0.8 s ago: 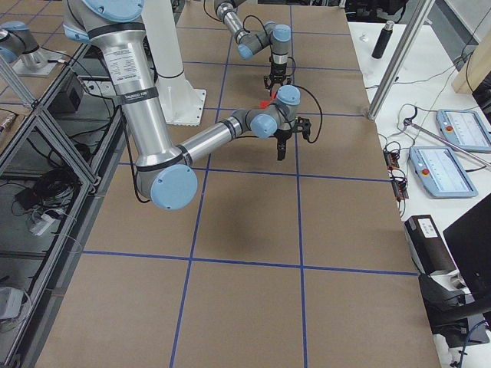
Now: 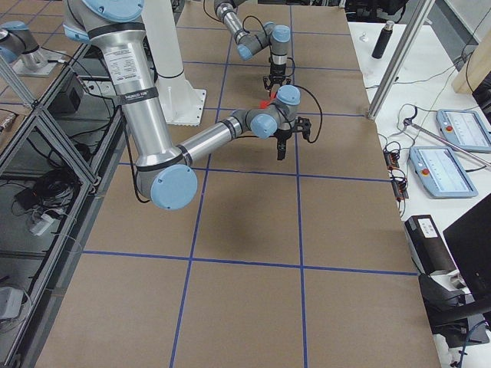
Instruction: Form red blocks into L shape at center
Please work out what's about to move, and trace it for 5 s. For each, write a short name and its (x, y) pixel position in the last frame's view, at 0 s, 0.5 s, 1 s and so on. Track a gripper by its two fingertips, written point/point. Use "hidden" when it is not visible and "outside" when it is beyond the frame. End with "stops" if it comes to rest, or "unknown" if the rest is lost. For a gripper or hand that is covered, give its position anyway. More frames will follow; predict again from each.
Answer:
robot's left gripper: (270, 95)/(280, 96) (270, 95)/(279, 96) (270, 96)/(279, 96) (267, 95)/(281, 95) (264, 92)/(281, 94) (259, 88)/(275, 90) (258, 90)/(273, 92) (255, 91)/(271, 94) stops

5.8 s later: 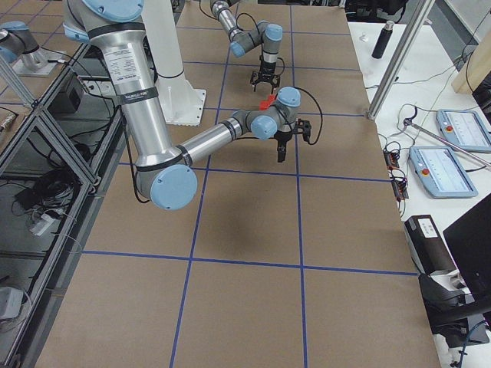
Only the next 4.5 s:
robot's left gripper: (255, 91)/(271, 93) (259, 79)/(275, 82) (264, 53)/(277, 57) (273, 20)/(279, 26) (279, 1)/(282, 6) outside/(283, 4) outside/(282, 4) outside/(282, 4) outside/(284, 1) outside
robot's right gripper: (280, 145)/(280, 161) (283, 143)/(283, 160) (293, 155)/(292, 173) (295, 180)/(294, 202) (307, 191)/(310, 213) (309, 191)/(312, 213) (305, 194)/(307, 217) (296, 209)/(296, 233) (292, 215)/(292, 240) (293, 218)/(293, 243)

